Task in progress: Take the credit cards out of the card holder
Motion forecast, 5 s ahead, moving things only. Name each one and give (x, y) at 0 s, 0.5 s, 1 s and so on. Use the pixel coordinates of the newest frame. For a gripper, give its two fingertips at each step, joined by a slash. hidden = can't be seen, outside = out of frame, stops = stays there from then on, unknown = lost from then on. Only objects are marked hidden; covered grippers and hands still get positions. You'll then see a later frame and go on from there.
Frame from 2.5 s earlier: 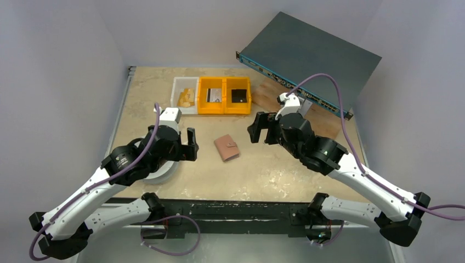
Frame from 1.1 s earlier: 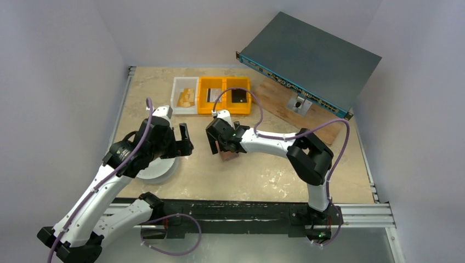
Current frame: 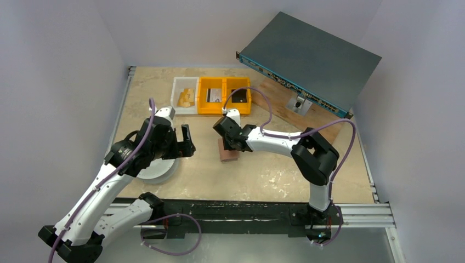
brown leather card holder: (228, 149) (227, 150) (225, 151) (225, 153) (227, 159) (228, 167) (231, 171) (236, 172) (235, 172) (233, 174) (230, 177)
robot's left gripper: (171, 150)/(194, 148) (172, 150)/(195, 148) (175, 153)/(198, 151) (192, 161)/(210, 159) (203, 161)/(219, 159) (201, 164)/(215, 162) (204, 166)/(213, 165) (210, 171)/(218, 170) (215, 170)/(219, 170) (218, 171)/(220, 171) (227, 170)/(229, 170)
robot's right gripper: (228, 144)/(234, 143) (229, 147)/(234, 146) (228, 147)/(229, 147) (230, 152)/(231, 152) (232, 147)/(233, 147) (230, 152)/(231, 152) (256, 169)/(257, 169) (264, 166)/(265, 166) (258, 161)/(259, 161) (253, 166)/(254, 166) (255, 168)/(256, 168)

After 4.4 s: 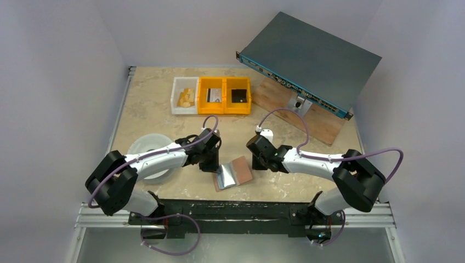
robot's left gripper: (218, 171)/(220, 171) (225, 169)/(227, 169) (234, 171)/(238, 171) (237, 174)/(242, 174) (238, 175)/(242, 175) (225, 171)/(230, 171) (222, 177)/(225, 177) (229, 176)/(231, 176) (231, 176)/(233, 176) (224, 173)/(228, 173) (223, 174)/(223, 174)
robot's right gripper: (254, 164)/(255, 164) (254, 168)/(255, 168) (253, 162)/(258, 162) (243, 167)/(247, 167) (242, 174)/(243, 174) (243, 179)/(245, 179) (242, 180)/(244, 180) (237, 178)/(244, 177) (235, 177)/(241, 177) (236, 178)/(237, 178) (235, 179)/(236, 179)

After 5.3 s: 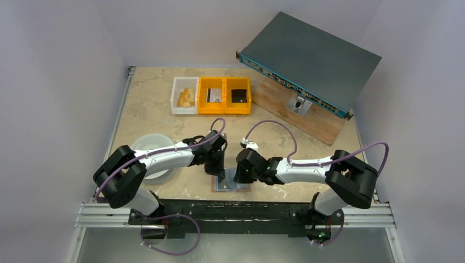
robot's left gripper: (224, 175)/(224, 175) (230, 174)/(230, 174) (239, 177)/(240, 177) (234, 172)/(237, 172) (217, 176)/(220, 176) (219, 176)/(221, 176) (218, 176)/(220, 176) (221, 177)/(223, 177) stops
robot's right gripper: (234, 179)/(236, 179) (233, 173)/(237, 173) (241, 171)/(244, 170) (236, 179)/(239, 179) (229, 181)/(234, 181) (228, 179)/(233, 179) (228, 178)/(231, 179) (228, 178)/(231, 179) (233, 178)/(236, 179) stops

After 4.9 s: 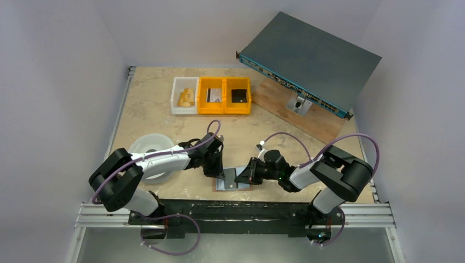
black credit card: (230, 178) (231, 178) (232, 178) (232, 178) (233, 177) (235, 176) (235, 174) (234, 165) (234, 156) (233, 150) (233, 144)
robot's left gripper: (224, 177)/(224, 177) (224, 177)/(224, 177) (223, 177)/(224, 176) (224, 177)/(224, 177) (223, 177)/(224, 177) (223, 176)/(224, 176) (223, 176)/(224, 176) (222, 176)/(223, 176) (219, 155)/(227, 154) (225, 154)/(229, 152) (233, 148)/(233, 148)
robot's right gripper: (235, 179)/(236, 180) (237, 178)/(237, 178) (238, 177)/(239, 178) (237, 178)/(238, 179) (238, 177)/(238, 177) (239, 176)/(243, 177) (240, 175)/(240, 175) (246, 168)/(247, 168) (240, 153)/(241, 153) (237, 148)/(237, 148) (237, 148)/(239, 149)

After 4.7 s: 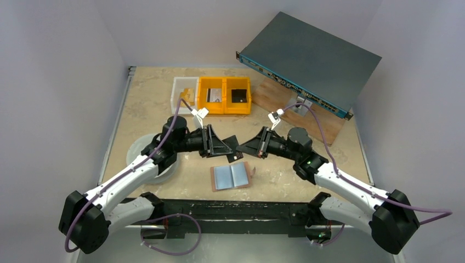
brown leather card holder: (232, 176) (232, 176) (232, 176) (232, 176) (232, 176) (232, 176) (231, 176) (231, 177) (229, 177) (225, 179) (221, 180)
black credit card: (232, 149) (233, 140) (234, 100) (237, 92) stops
robot's left gripper: (229, 152)/(232, 150) (232, 141)/(233, 140) (233, 101)/(233, 101) (237, 92)/(238, 92) (234, 91)/(238, 88) (225, 96)/(230, 93) (210, 152)/(216, 150) (197, 168)/(204, 166) (197, 169)/(204, 167) (204, 172)/(208, 171) (207, 179)/(208, 178)
robot's right gripper: (237, 148)/(237, 148) (239, 142)/(250, 145) (258, 141)/(273, 144) (267, 141)/(282, 144) (265, 141)/(281, 145) (256, 143)/(273, 146) (231, 167)/(247, 166) (217, 175)/(230, 172) (218, 177)/(229, 175) (219, 178)/(221, 178) (219, 179)/(220, 178)

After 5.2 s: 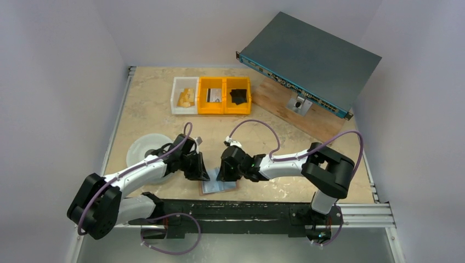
robot's left gripper: (207, 179)/(209, 178) (209, 178)/(210, 178) (212, 176)/(213, 175) (222, 175)/(227, 174) (230, 176)/(236, 174) (222, 172)/(228, 171) (212, 170)/(213, 169) (208, 175)/(209, 175) (207, 177)/(208, 177) (212, 177)/(212, 177) (213, 177)/(214, 176)
robot's right gripper: (218, 179)/(219, 179) (216, 179)/(221, 179) (215, 174)/(224, 173) (223, 167)/(233, 166) (229, 168)/(239, 168) (226, 169)/(234, 169) (216, 178)/(223, 177) (214, 177)/(220, 177) (215, 178)/(221, 178) (215, 178)/(221, 178) (221, 177)/(225, 178)

